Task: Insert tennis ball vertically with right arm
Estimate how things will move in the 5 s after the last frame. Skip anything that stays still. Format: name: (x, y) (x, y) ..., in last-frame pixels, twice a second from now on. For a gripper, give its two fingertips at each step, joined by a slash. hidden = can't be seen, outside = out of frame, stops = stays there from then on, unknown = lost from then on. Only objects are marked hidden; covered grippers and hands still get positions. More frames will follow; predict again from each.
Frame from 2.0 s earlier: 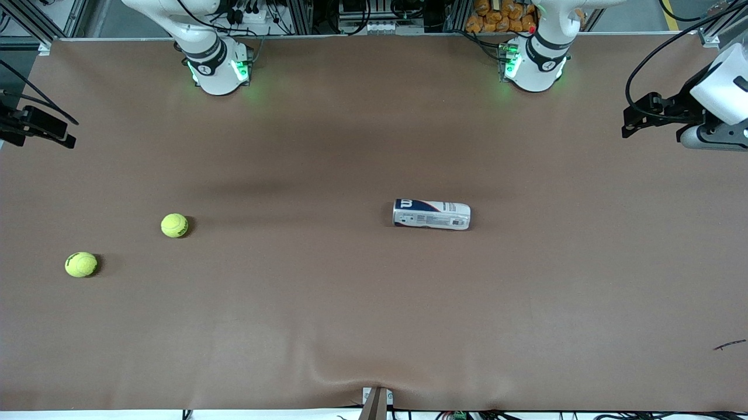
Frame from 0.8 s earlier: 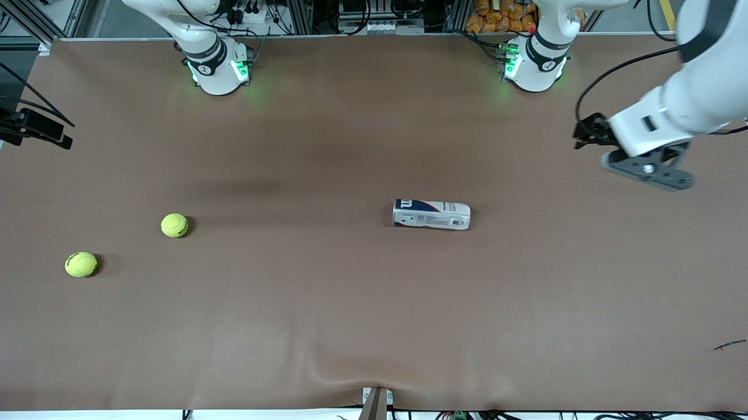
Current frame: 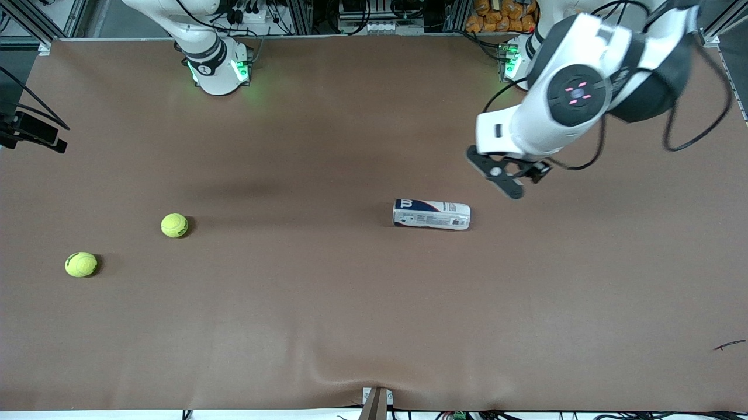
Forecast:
robot's left gripper: (489, 144)/(520, 172) (461, 164)/(474, 199) (445, 172)/(448, 206) (434, 186)/(434, 217) (430, 197)/(428, 226) (430, 197)/(427, 225) (430, 197)/(427, 225) (432, 199)/(429, 227) stops
robot's right gripper: (18, 145)/(64, 148) (9, 152)/(55, 157) outside/(42, 169) outside/(45, 169) (3, 161)/(48, 167) (5, 161)/(50, 167) (11, 161)/(54, 167) (17, 162)/(60, 168) (24, 168)/(66, 174) (21, 153)/(64, 159) (25, 139)/(69, 142)

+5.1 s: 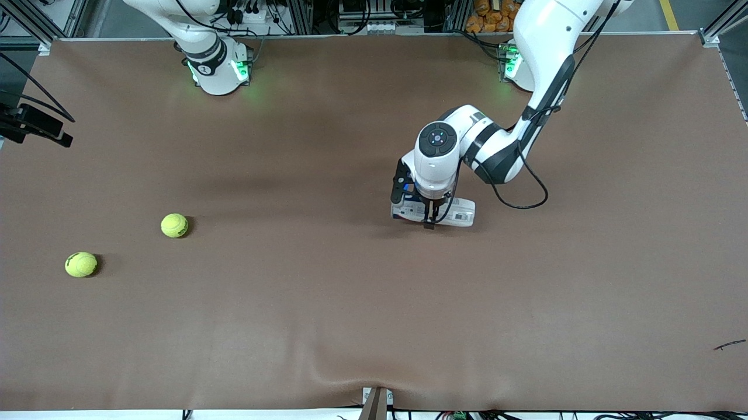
white tennis ball can: (432, 210) (433, 212) (430, 213) (416, 211) (398, 211) (378, 215) (348, 206) (328, 195) (319, 190) stops
yellow tennis ball: (174, 225) (174, 225) (174, 225) (174, 225) (174, 225) (174, 225) (172, 224) (168, 224) (167, 224) (175, 221) (217, 204)
robot's left gripper: (433, 201)/(430, 223) (434, 203)/(430, 226) (429, 203)/(424, 228) (419, 204)/(414, 229) (398, 207)/(392, 232) (374, 210)/(371, 235) (340, 201)/(339, 224) (320, 191)/(321, 213) stops
robot's right gripper: (26, 139)/(69, 142) (34, 138)/(75, 144) (47, 188)/(83, 195) (100, 203)/(131, 208) (130, 204)/(156, 216) (154, 211)/(178, 226) (163, 216)/(185, 231) (158, 216)/(180, 232) (157, 218)/(178, 233) (163, 219)/(179, 230) (211, 197)/(230, 209)

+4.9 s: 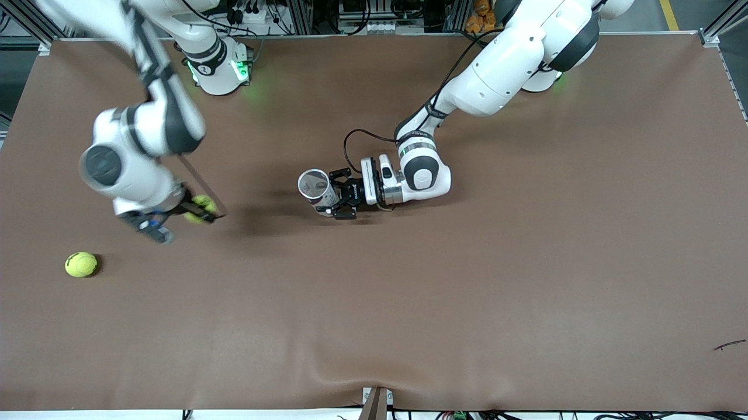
yellow tennis ball: (201, 210) (268, 182) (296, 174) (313, 177) (315, 184) (317, 190) stops
robot's right gripper: (195, 204)/(214, 215) (264, 174)/(281, 190) (289, 165)/(304, 183) (308, 170)/(322, 188) (305, 167)/(324, 194) (236, 185)/(256, 214) (112, 218)/(137, 241) (57, 245)/(89, 255) (51, 255)/(83, 259) (61, 263)/(92, 267) (63, 263)/(92, 268)

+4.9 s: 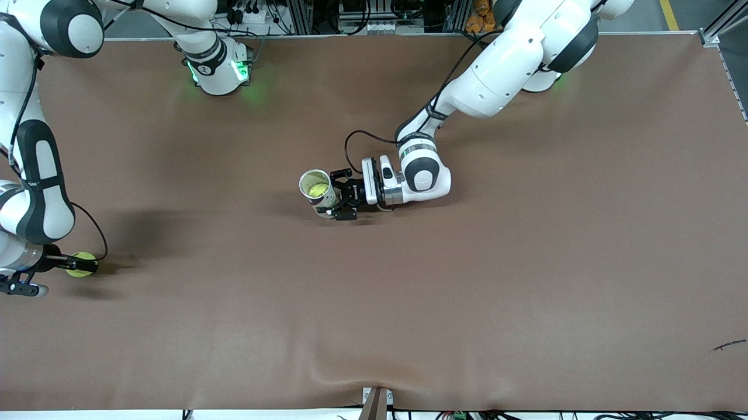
yellow tennis ball: (318, 191) (318, 191) (318, 191) (320, 194) (321, 195) hidden hidden hidden (327, 204) stops
yellow tennis ball: (81, 265) (82, 263) (89, 242) (173, 227) (265, 197) (307, 183) (316, 182) (319, 187) stops
robot's left gripper: (315, 188)/(317, 211) (315, 188)/(317, 210) (315, 188)/(317, 210) (315, 186)/(317, 211) (315, 186)/(317, 211) (315, 186)/(317, 211) (315, 186)/(317, 211) (315, 186)/(317, 211) (320, 184)/(323, 213) (331, 188)/(335, 218) (346, 177)/(349, 207)
robot's right gripper: (62, 263)/(92, 268) (69, 263)/(90, 266) (77, 241)/(99, 246) (158, 223)/(180, 232) (260, 191)/(281, 206) (304, 163)/(324, 180) (303, 174)/(323, 192) (297, 171)/(323, 195) (238, 186)/(269, 207) (164, 198)/(200, 207) (122, 178)/(160, 179)

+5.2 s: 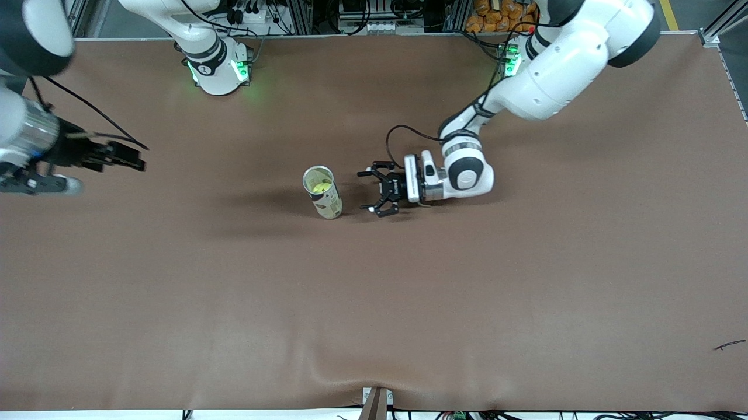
robot's left gripper: (357, 177)/(360, 207) (398, 182)/(396, 213) (446, 189)/(441, 221) (481, 193)/(473, 227) (525, 187)/(522, 223) (574, 166)/(592, 202) (598, 133)/(641, 150) (653, 88)/(704, 96) (639, 110)/(690, 109) (634, 126)/(684, 125) (651, 135)/(700, 131)
robot's right gripper: (103, 167)/(141, 166) (51, 132)/(91, 133) (57, 125)/(101, 123) (40, 127)/(86, 122) (32, 145)/(80, 142) (25, 143)/(74, 139) (27, 129)/(74, 127) (13, 135)/(61, 134) (21, 137)/(69, 135) stops

